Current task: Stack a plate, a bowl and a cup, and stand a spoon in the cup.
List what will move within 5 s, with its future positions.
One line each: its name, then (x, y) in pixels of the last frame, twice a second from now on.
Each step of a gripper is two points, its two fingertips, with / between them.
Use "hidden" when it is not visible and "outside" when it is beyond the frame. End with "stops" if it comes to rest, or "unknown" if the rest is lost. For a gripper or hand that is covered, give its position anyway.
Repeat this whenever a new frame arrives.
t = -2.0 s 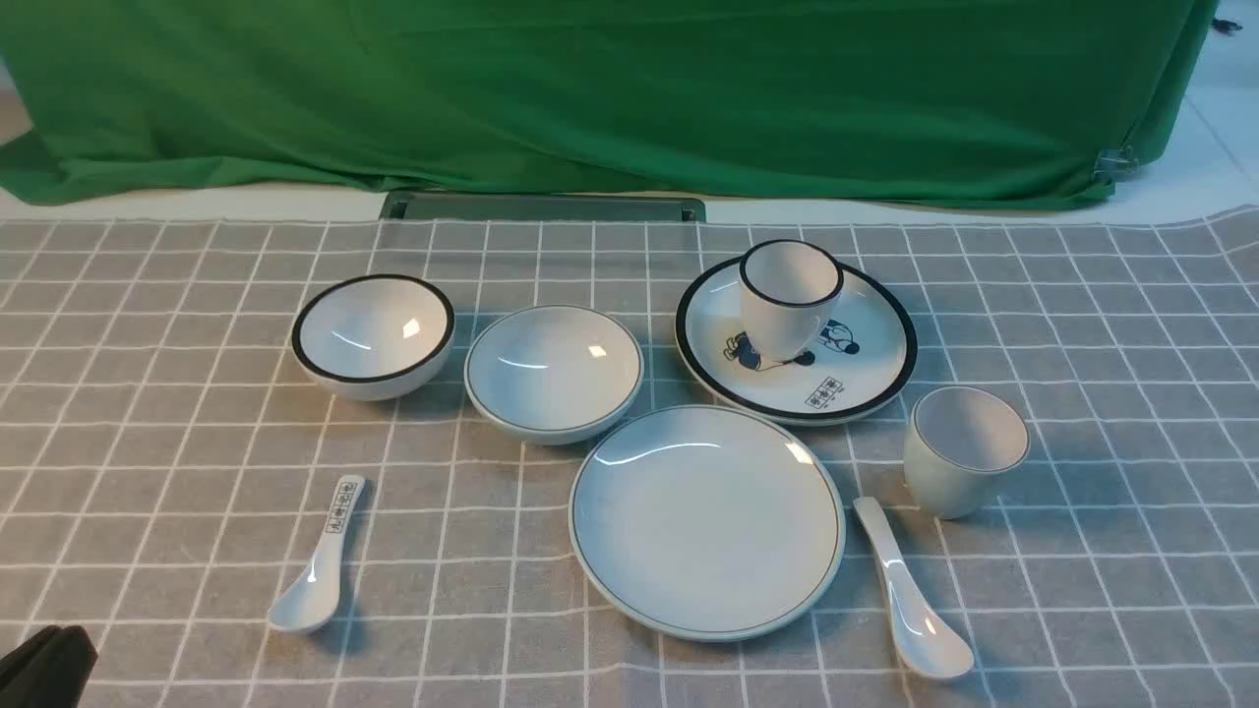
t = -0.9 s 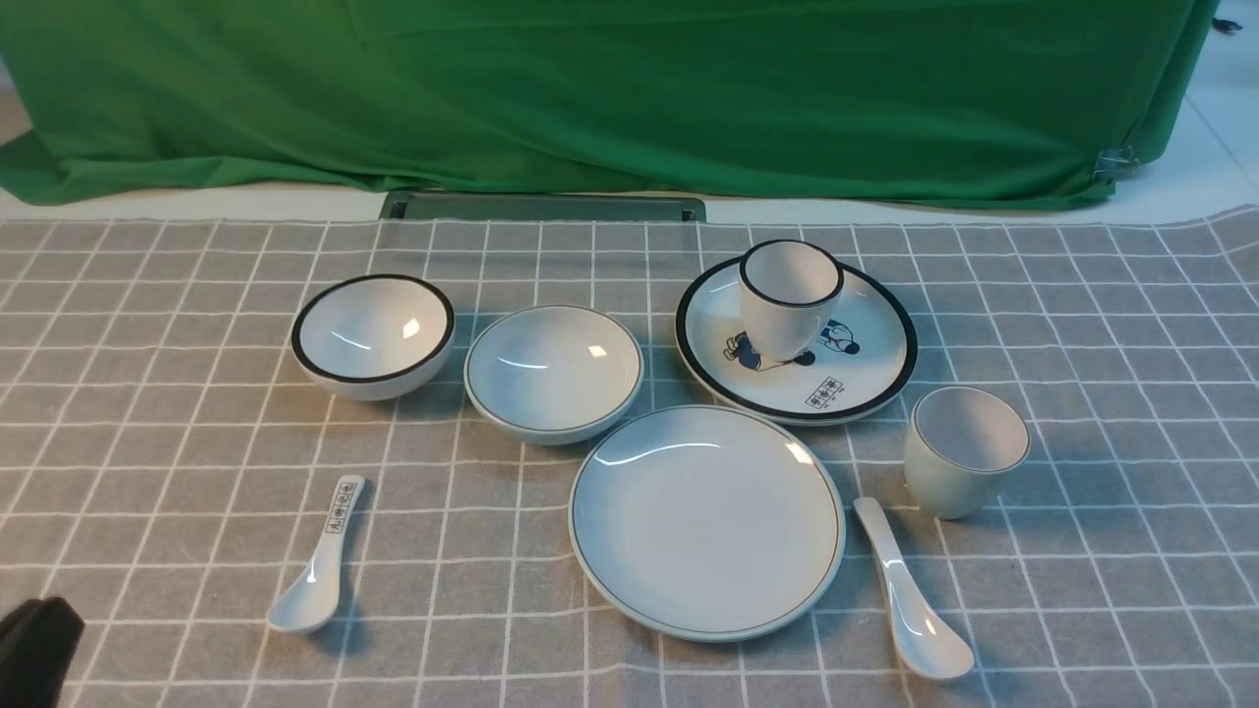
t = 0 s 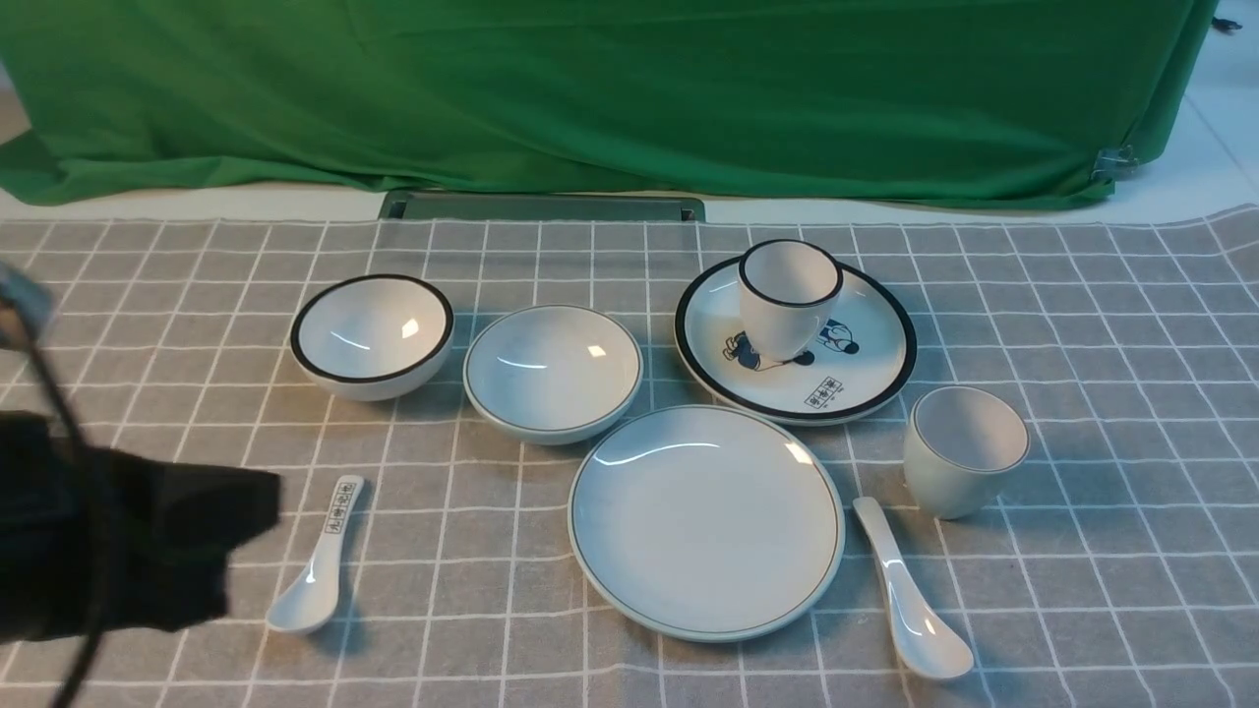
white bowl with thin rim: (553, 374) (553, 374) (553, 374) (553, 374) (553, 374) (550, 368) (552, 358) (622, 423) (726, 491) (727, 507) (730, 515)
robot's left gripper: (232, 493)/(235, 494) (413, 583)/(415, 585) (413, 585)/(416, 587) (519, 415)/(520, 418) (552, 360)/(545, 419) (549, 398)/(538, 442) (532, 412)/(531, 416) (643, 509)/(643, 515) (728, 556)/(727, 563) (725, 517)/(714, 589) (690, 388)/(692, 394)
robot's right gripper: outside outside outside outside outside outside outside outside outside outside (1040, 483)/(1086, 460)

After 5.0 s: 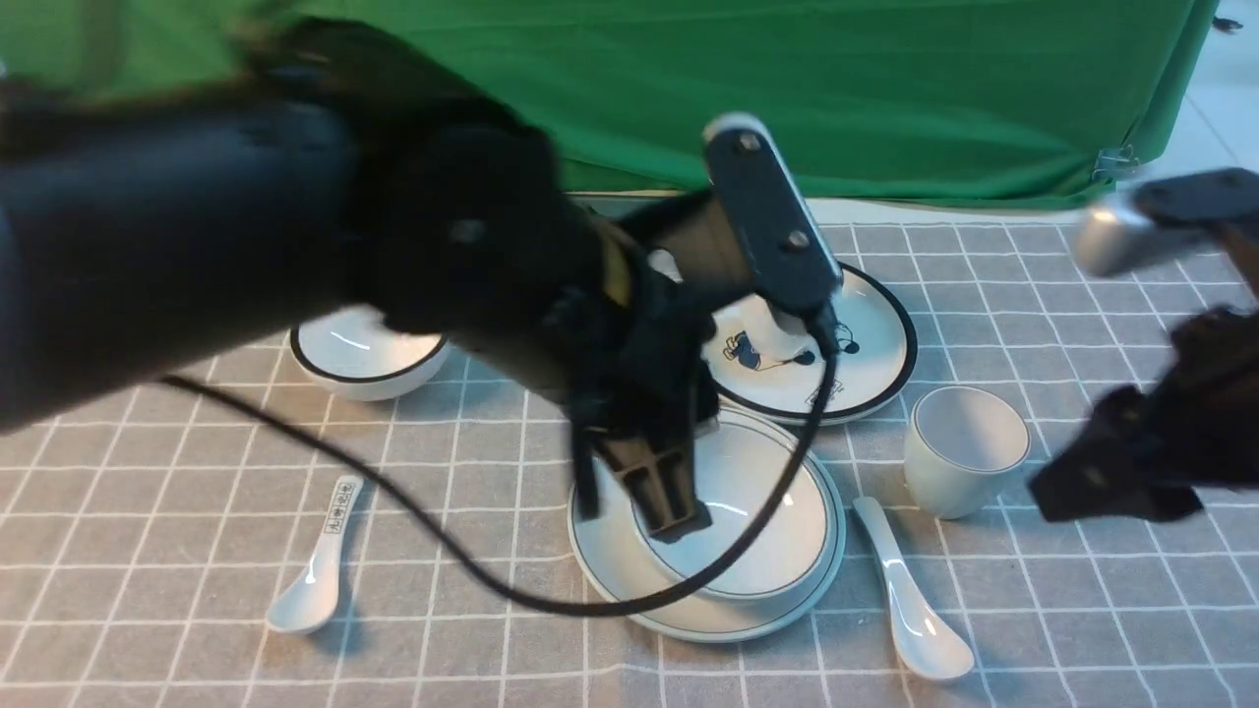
white cup with thin rim: (964, 450) (964, 450) (968, 452) (872, 461) (776, 470) (734, 478) (727, 478) stops
plain white spoon: (913, 594) (913, 594) (913, 594) (913, 594) (913, 594) (913, 594) (913, 594) (911, 595) (908, 597) (934, 593) (936, 569)
robot's left gripper: (690, 388)/(692, 394) (536, 538)/(536, 538) (308, 532)/(308, 532) (279, 558)/(280, 561) (279, 585)/(281, 588) stops
robot's right gripper: (1040, 483)/(1086, 460) (937, 464)/(994, 433) (902, 467)/(933, 448) (800, 450)/(809, 440) (683, 496)/(692, 487) (677, 512)/(705, 485) (694, 450)/(747, 401) (935, 507)/(982, 480) (874, 554)/(925, 535) (865, 561)/(915, 542) (892, 574)/(912, 565)

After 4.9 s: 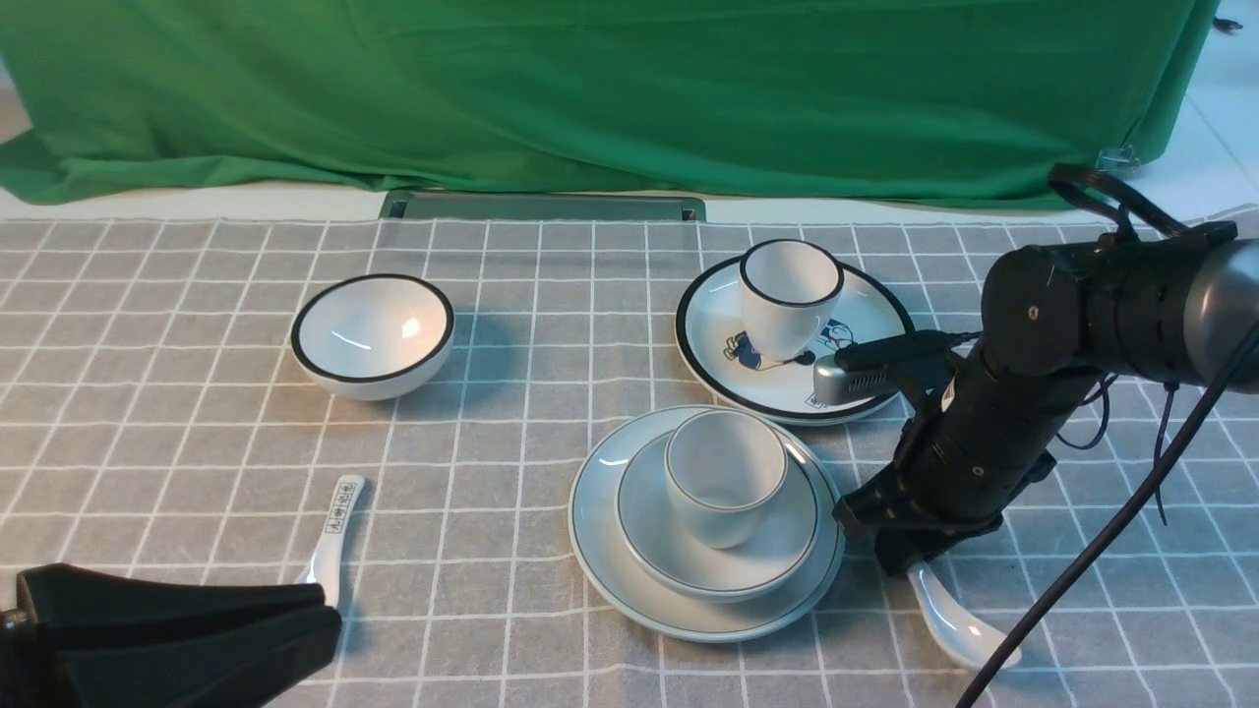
plain white spoon: (940, 590) (921, 484) (773, 394) (709, 398) (687, 438) (696, 433) stops
robot's left gripper: (279, 593)/(280, 595) (279, 593)/(280, 596) (279, 593)/(280, 596) (279, 593)/(280, 596) (279, 593)/(280, 596) (258, 603)/(260, 605) (304, 678)/(306, 680) outside stops
robot's right gripper: (884, 564)/(904, 556) (875, 419)/(899, 408) (712, 282)/(739, 270) (680, 377)/(704, 365) (673, 367)/(726, 338) (742, 408)/(766, 391) (957, 644)/(959, 641) (1022, 520)/(1026, 515) outside outside outside

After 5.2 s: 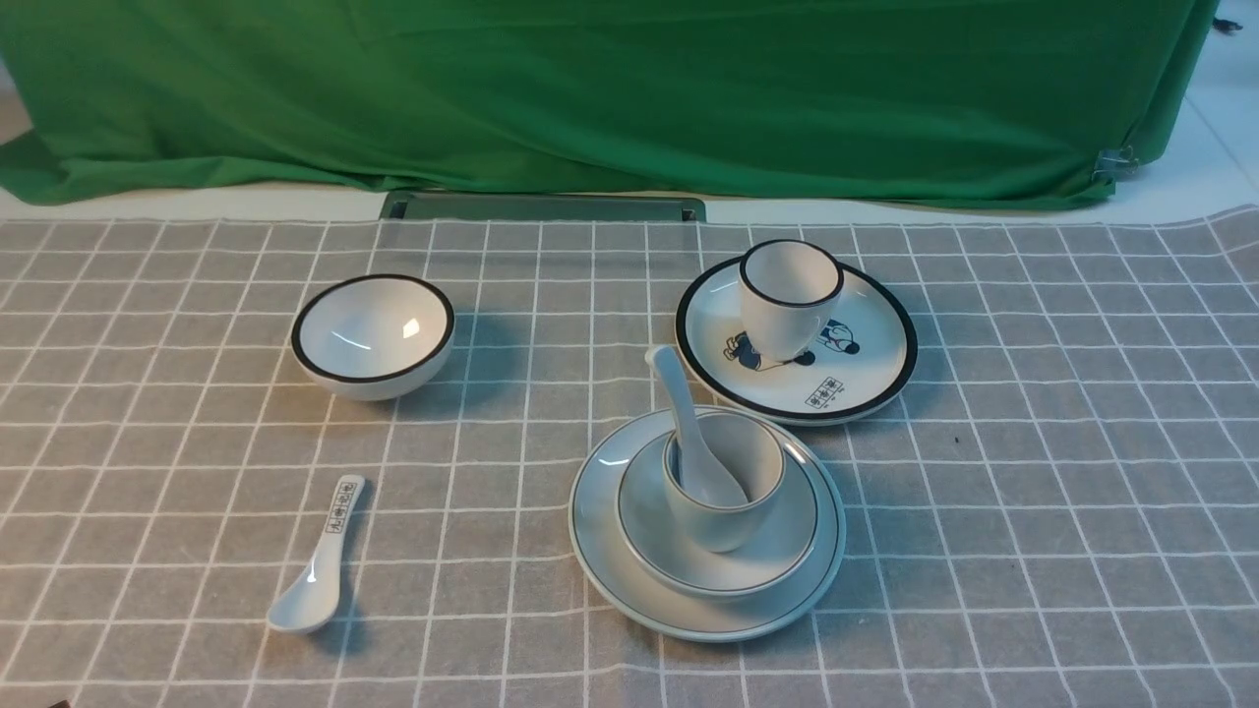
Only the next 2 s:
robot's left gripper: outside (108, 570)/(110, 571) (24, 647)/(26, 647) stops

